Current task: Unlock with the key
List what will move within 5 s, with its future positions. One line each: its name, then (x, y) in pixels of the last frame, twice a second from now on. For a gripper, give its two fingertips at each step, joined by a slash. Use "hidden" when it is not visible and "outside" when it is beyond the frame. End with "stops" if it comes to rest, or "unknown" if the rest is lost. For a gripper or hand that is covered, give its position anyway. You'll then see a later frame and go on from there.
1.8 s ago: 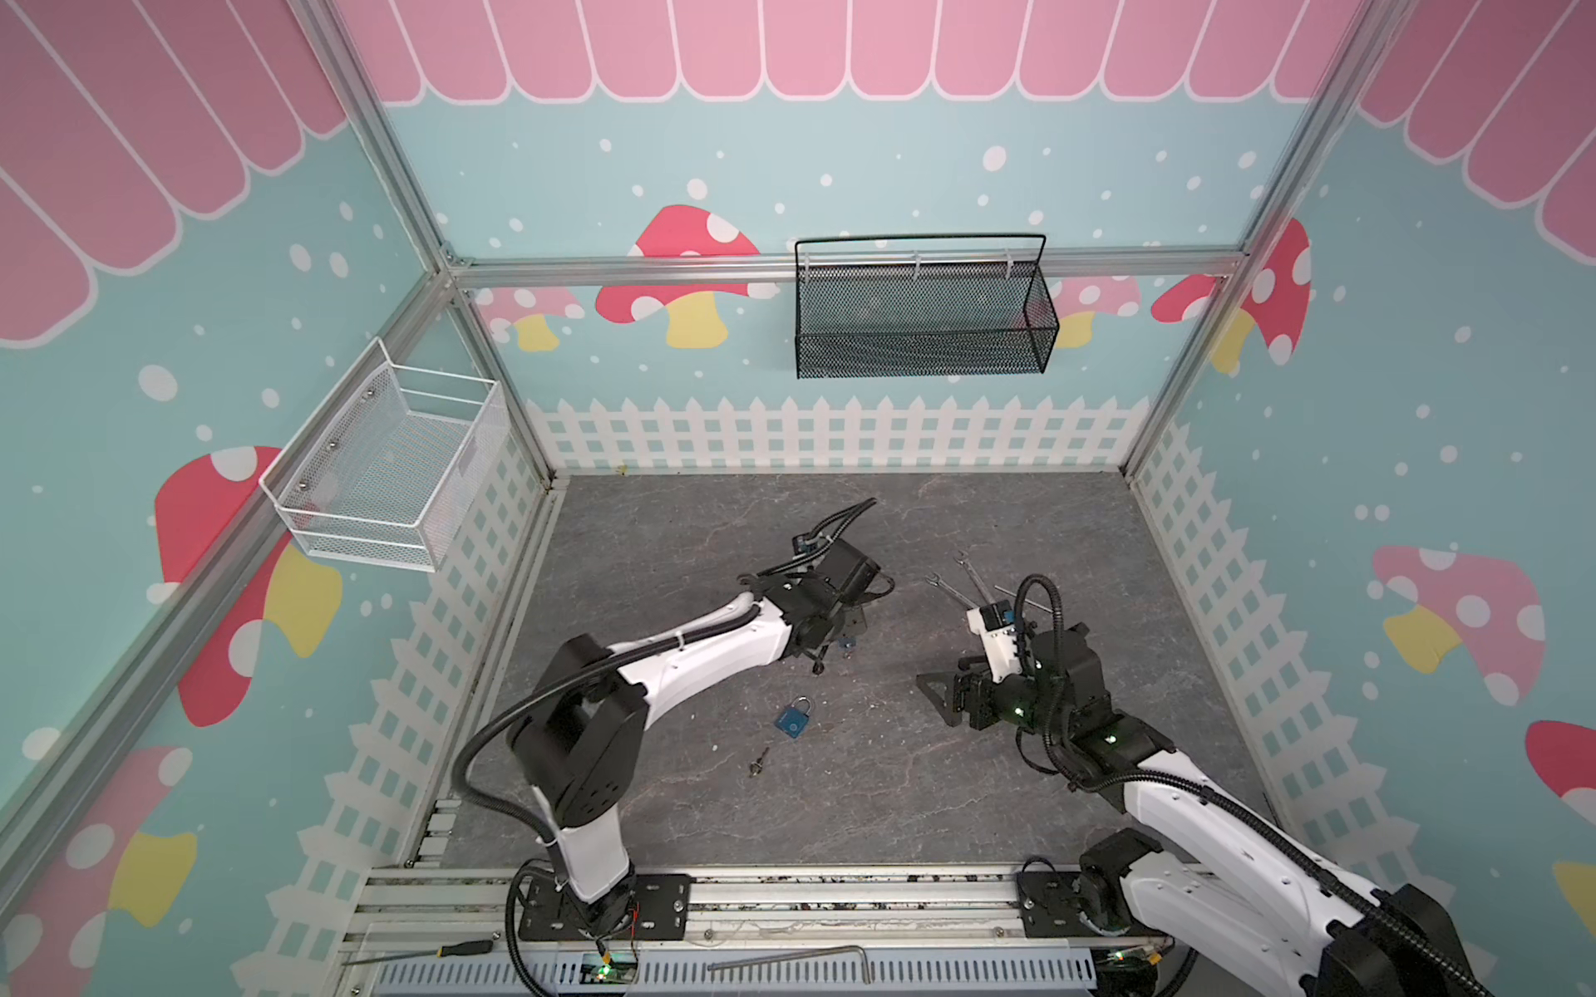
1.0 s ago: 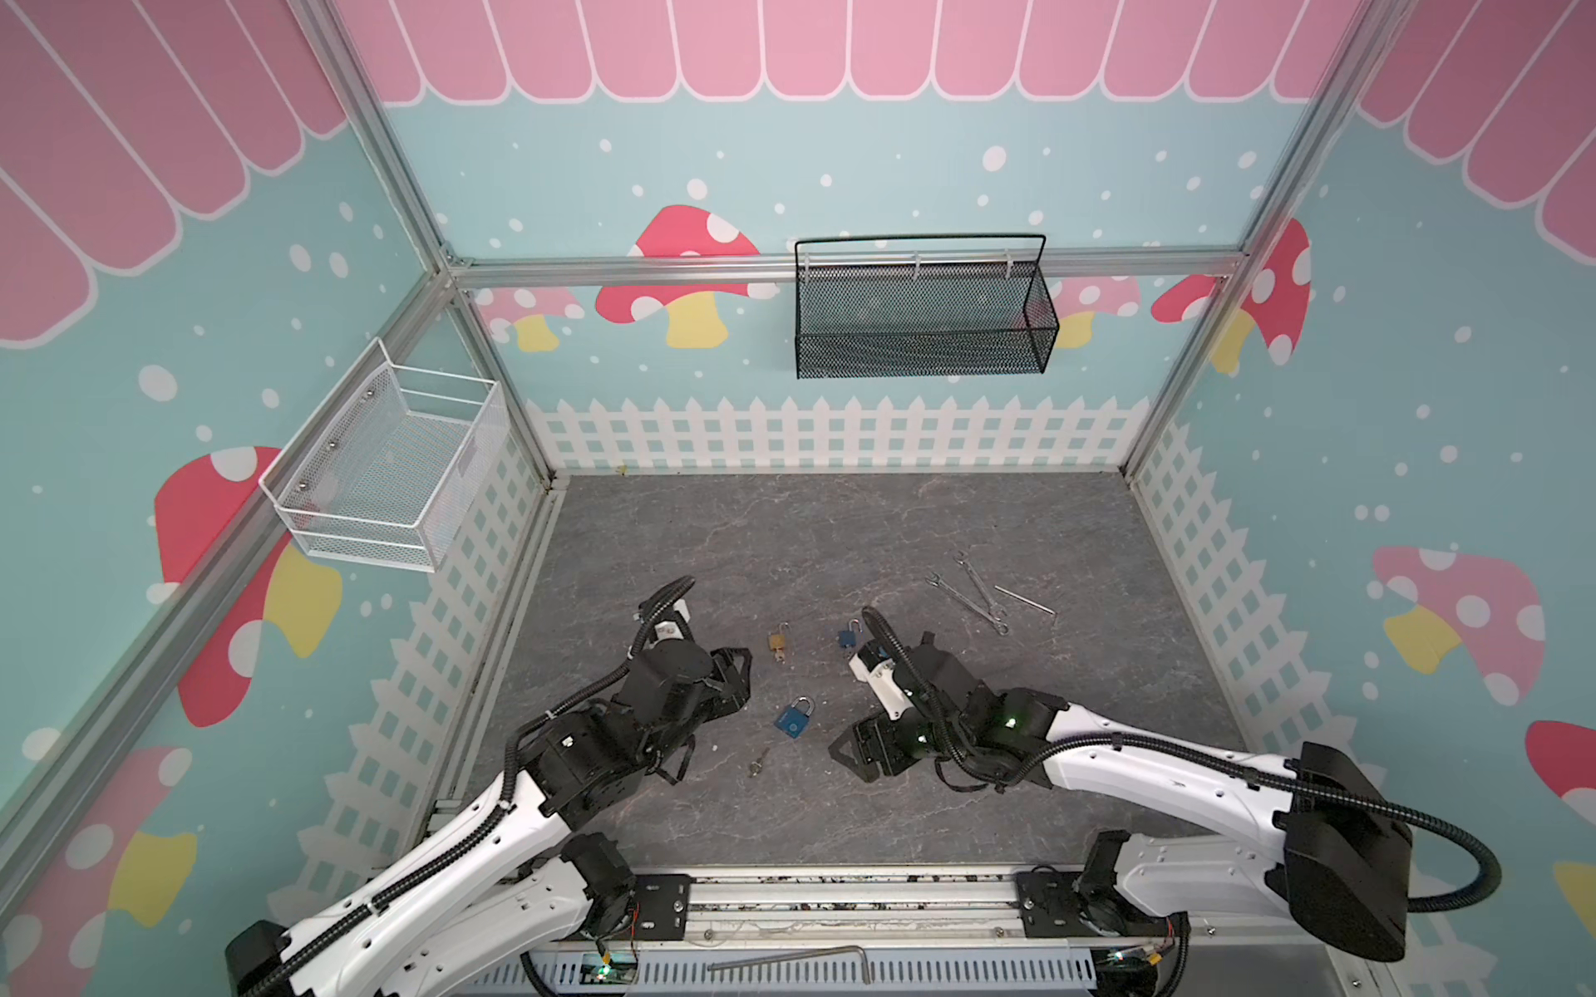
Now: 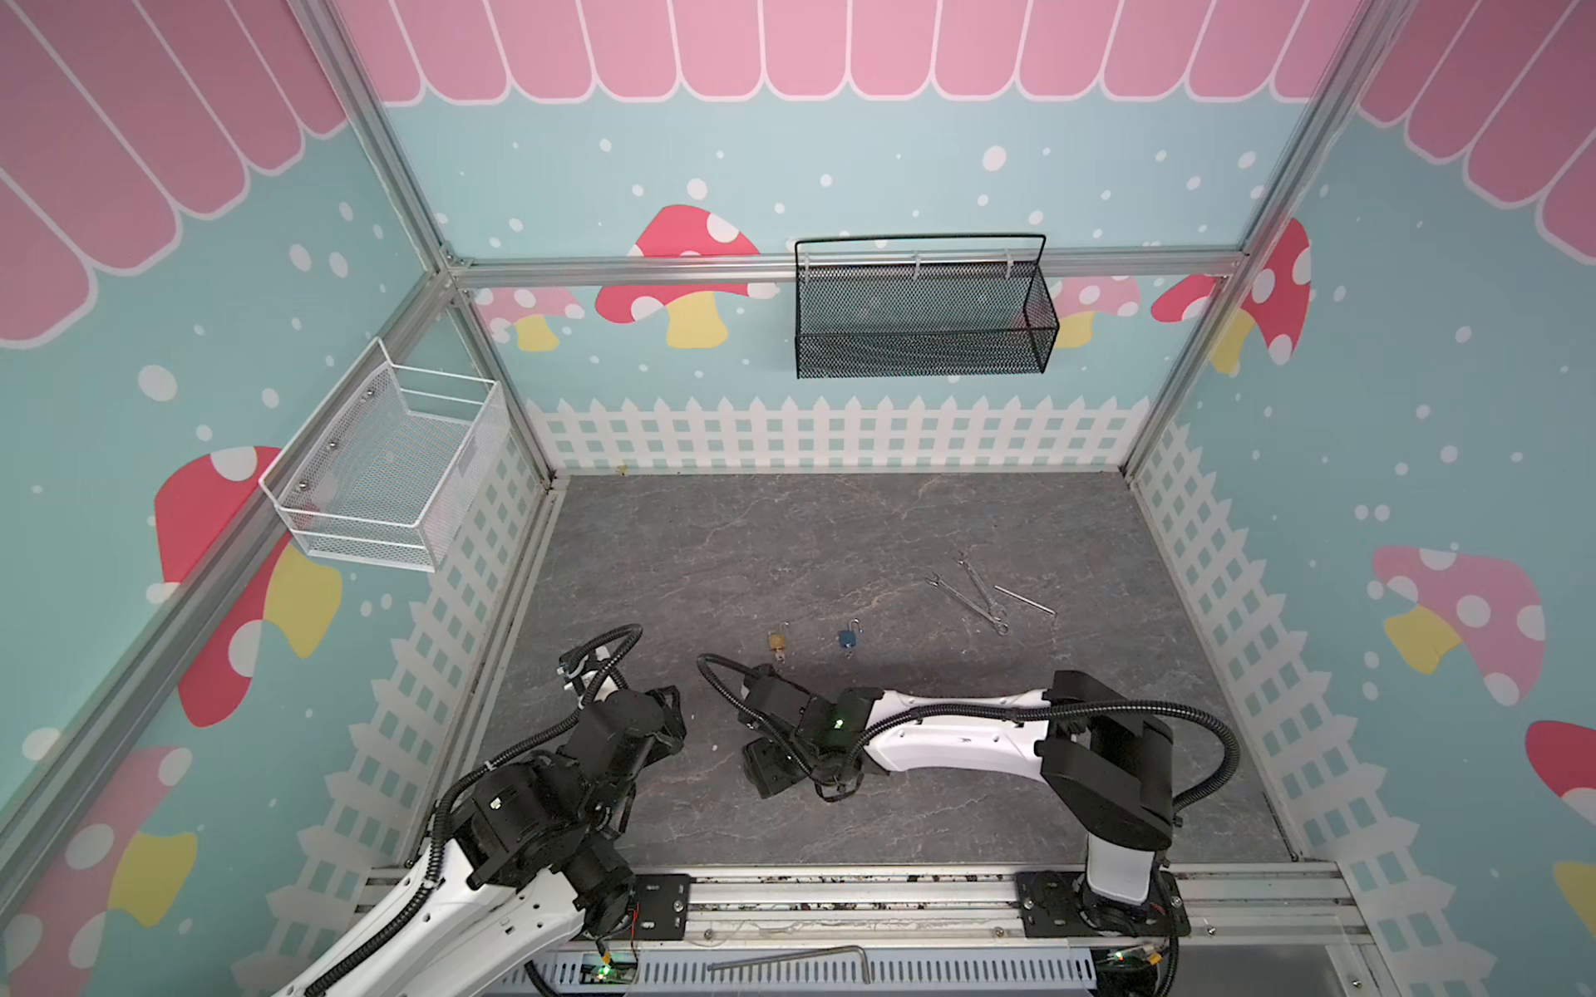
small silver key: hidden hidden hidden hidden hidden hidden hidden hidden (822, 731) (831, 711) (837, 695)
robot's left gripper: (641, 709)/(674, 693) (632, 709)/(665, 691) (653, 704)/(685, 687) (682, 693)/(711, 677) (698, 691)/(725, 675) (711, 693)/(736, 678) (708, 697)/(733, 681) (711, 695)/(734, 678) (748, 692)/(769, 677) (811, 678)/(832, 670) (832, 673)/(840, 670)
robot's right gripper: (747, 772)/(782, 754) (741, 775)/(771, 759) (754, 766)/(781, 753) (791, 778)/(816, 764) (804, 791)/(827, 776) (813, 796)/(830, 785) (814, 792)/(822, 787) (815, 781)/(817, 780) (834, 734)/(836, 733) (842, 704)/(843, 703) (843, 700)/(844, 700)

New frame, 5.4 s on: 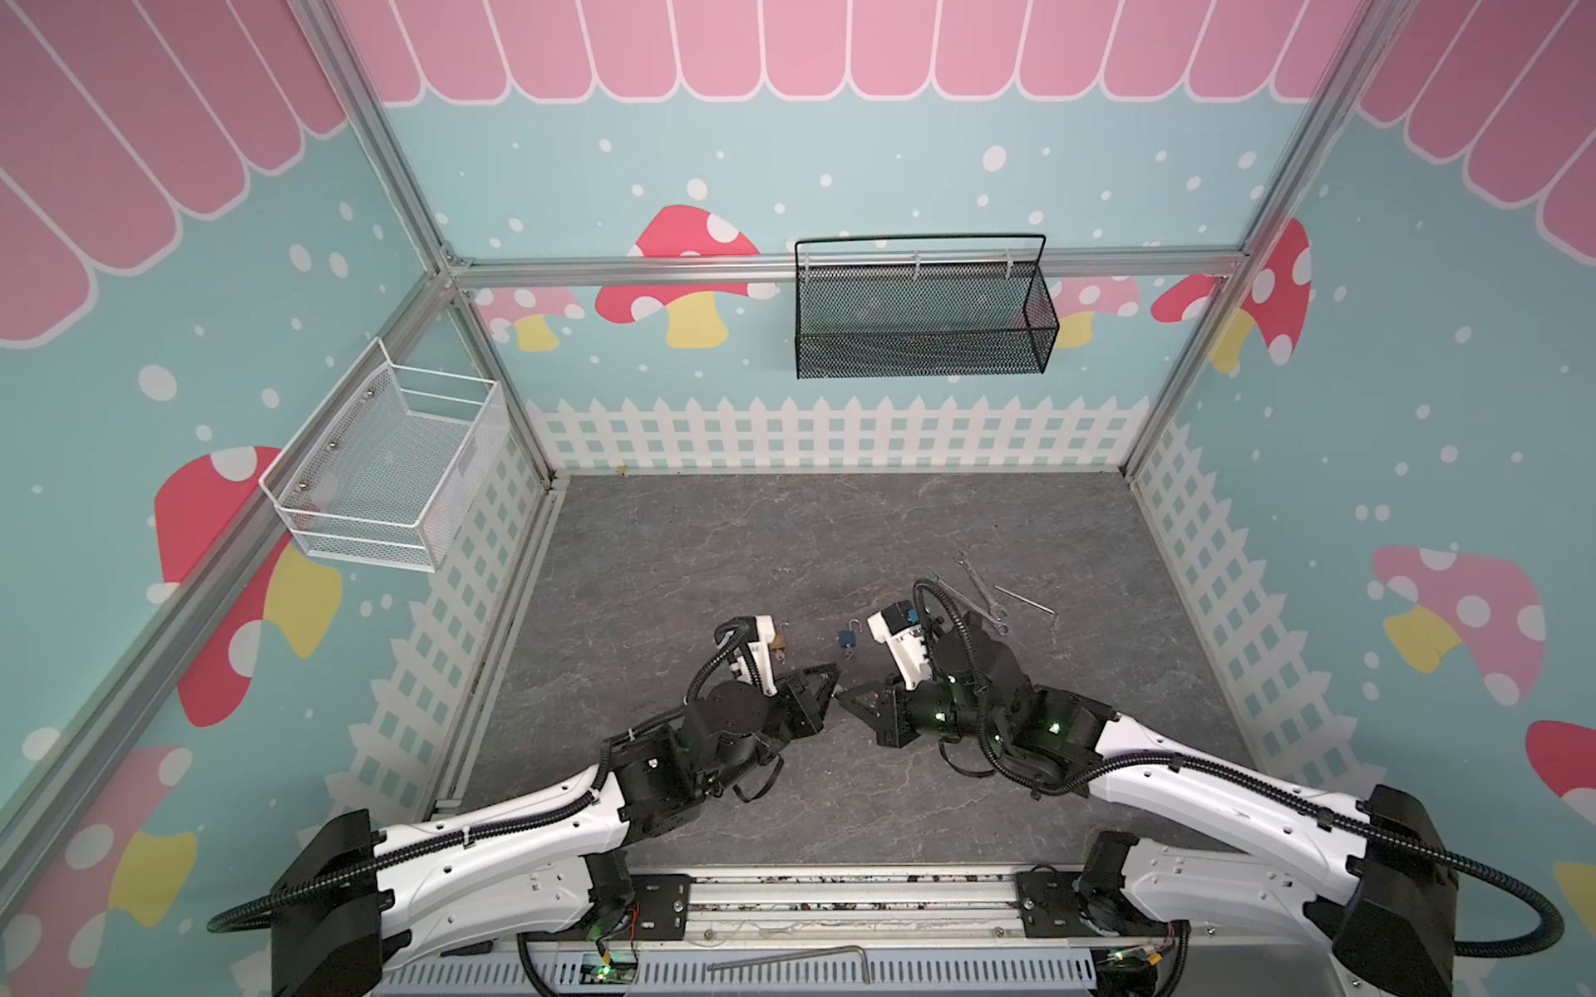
small silver key: (835, 693) (843, 685) (853, 665) (869, 660) (876, 656) (878, 656) (876, 654) (881, 665) (883, 693) (884, 710) (885, 713)
robot's left gripper: (837, 670)/(838, 670) (838, 664)/(838, 664) (853, 642)/(853, 642) (879, 636)/(879, 637) (887, 633)/(887, 633) (886, 633)/(886, 633) (866, 625)/(879, 635) (801, 632)/(826, 636) (771, 691)/(808, 694) (782, 707)/(820, 713) (784, 714)/(821, 720)
robot's right gripper: (841, 699)/(842, 699) (843, 694)/(857, 687) (861, 677)/(871, 664) (871, 667)/(873, 658) (872, 664)/(872, 659) (873, 661)/(873, 660) (875, 662)/(875, 660) (880, 680)/(881, 679) (885, 713)/(886, 713) (887, 732)/(888, 732) (887, 729)/(889, 729)

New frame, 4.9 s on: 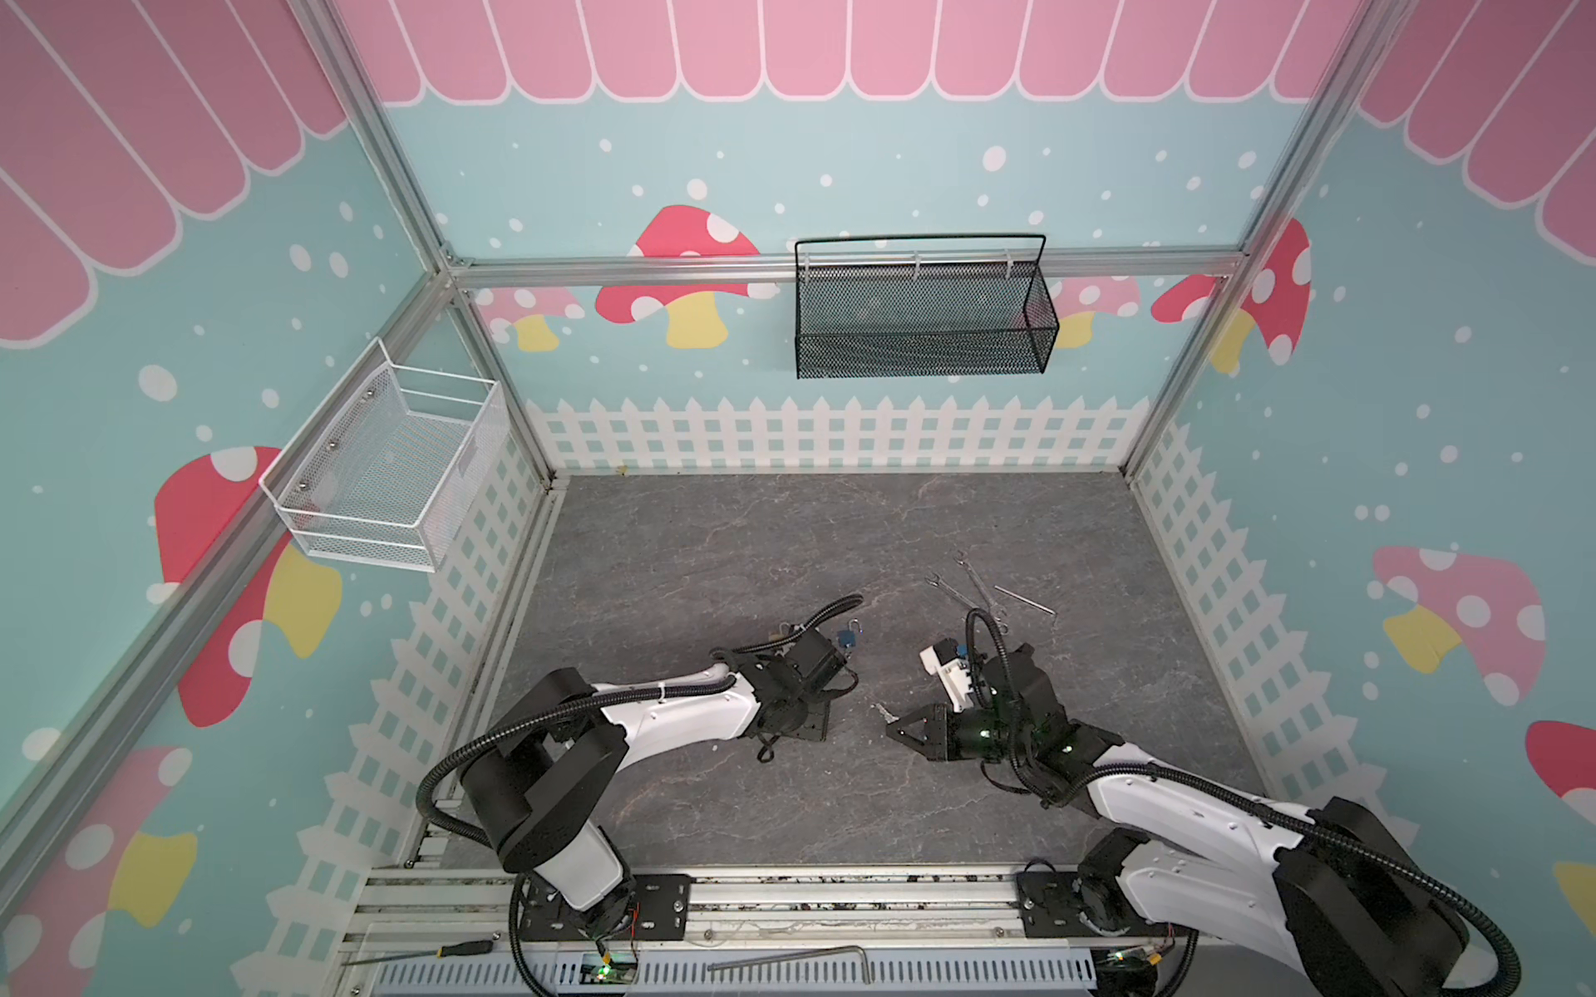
small silver key: (885, 713) (885, 715) (885, 715) (888, 702) (873, 707) (855, 704) (840, 693) (838, 692) (835, 690) hidden hidden
robot's left gripper: (783, 712)/(821, 718) (796, 722)/(828, 727) (806, 722)/(824, 724) (800, 713)/(819, 712) (811, 673)/(827, 663) stops
robot's right gripper: (888, 731)/(889, 731) (887, 726)/(888, 726) (887, 725)/(888, 725) (889, 715)/(890, 715) (880, 715)/(881, 715) (843, 722)/(844, 721) (834, 706)/(836, 706) (832, 704)/(833, 704) (831, 698)/(832, 698) stops

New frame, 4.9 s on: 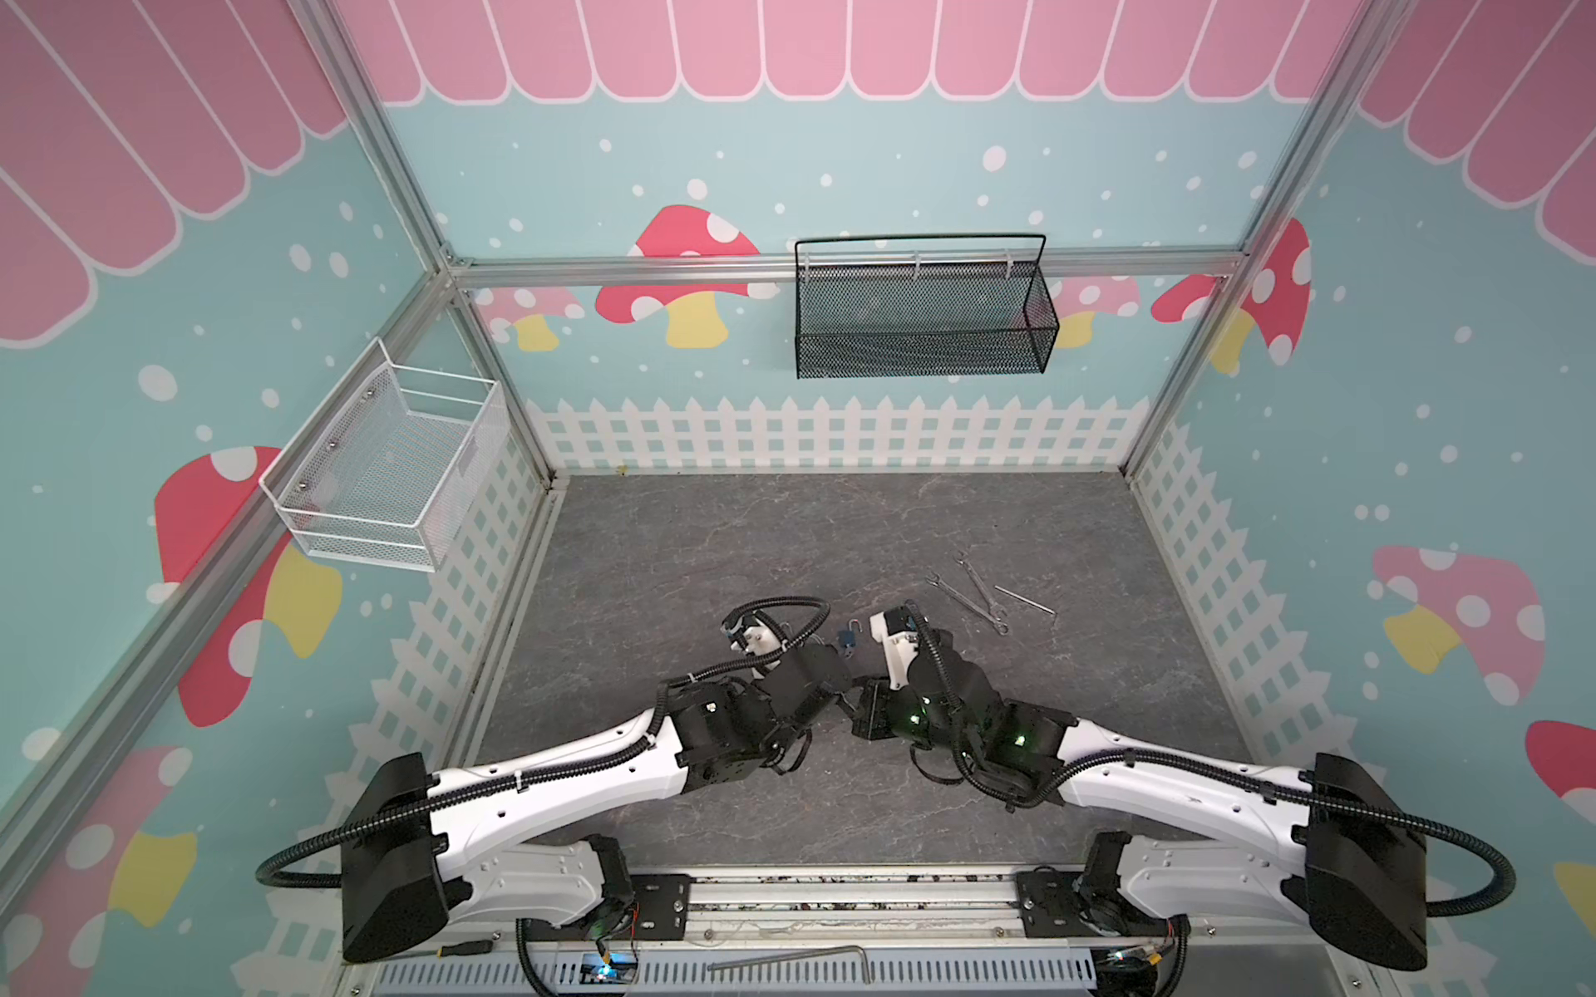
large blue padlock: hidden hidden (813, 650) (815, 645) (813, 643) (815, 641) (798, 648) (834, 660) (845, 657) stops
robot's left gripper: (820, 668)/(834, 656) (814, 670)/(828, 658) (816, 658)/(828, 646) (821, 657)/(832, 645) (821, 654)/(831, 643) (819, 649)/(834, 640) (785, 641)/(804, 637) (830, 665)/(849, 675) (844, 661)/(863, 673) stops
robot's right gripper: (831, 688)/(833, 688) (825, 691)/(827, 691) (822, 683)/(823, 683) (826, 683)/(826, 683) (826, 681)/(826, 682) (832, 669)/(839, 668) (848, 659)/(871, 647) (859, 638)/(893, 618) (850, 626)/(887, 603) (857, 620)/(897, 596) (871, 633)/(908, 608)

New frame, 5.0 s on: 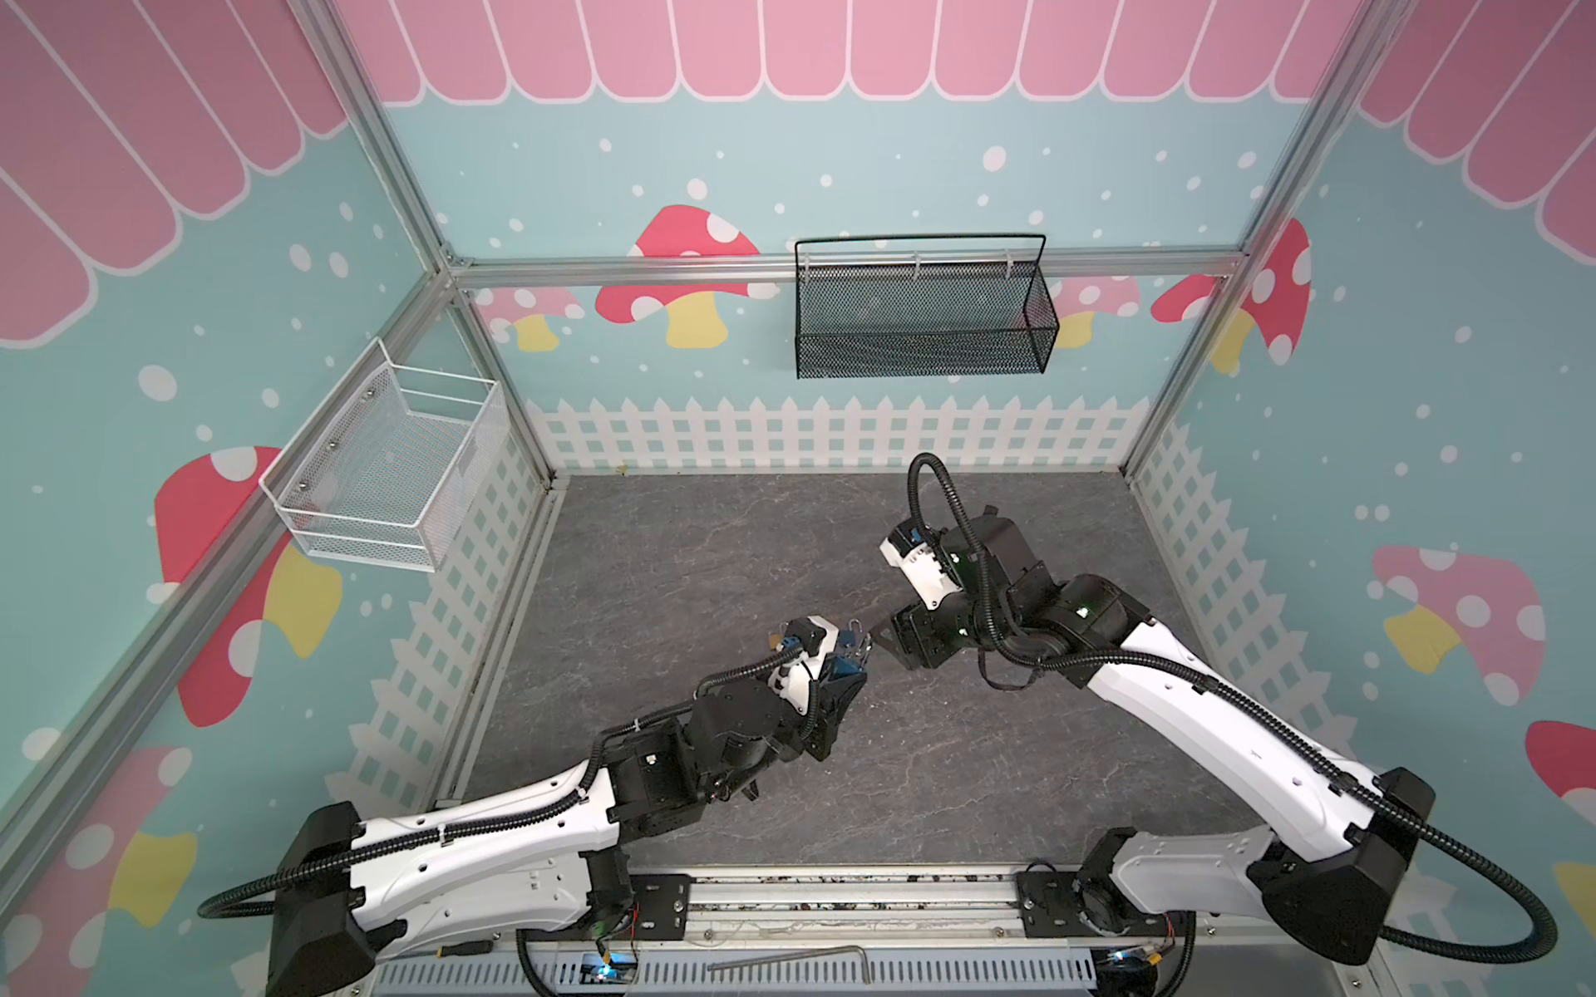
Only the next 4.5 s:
large blue padlock: (848, 656) (852, 660) (850, 665) (851, 665) hidden hidden hidden hidden (885, 735) (885, 735)
robot's left gripper: (843, 662)/(861, 675) (849, 668)/(866, 682) (845, 670)/(863, 684) (839, 665)/(857, 678) (863, 681)/(883, 686) (879, 723)/(898, 724) (875, 735)/(893, 734) (869, 728)/(907, 726) (702, 619)/(765, 594) (562, 668)/(624, 640)
robot's right gripper: (873, 634)/(909, 609) (869, 627)/(905, 602) (868, 638)/(901, 611) (884, 647)/(919, 620) (944, 638)/(996, 628) (970, 653)/(1017, 659) (977, 644)/(1022, 652) (982, 635)/(1026, 645) (1041, 599)/(1098, 624) (1063, 611)/(1125, 629)

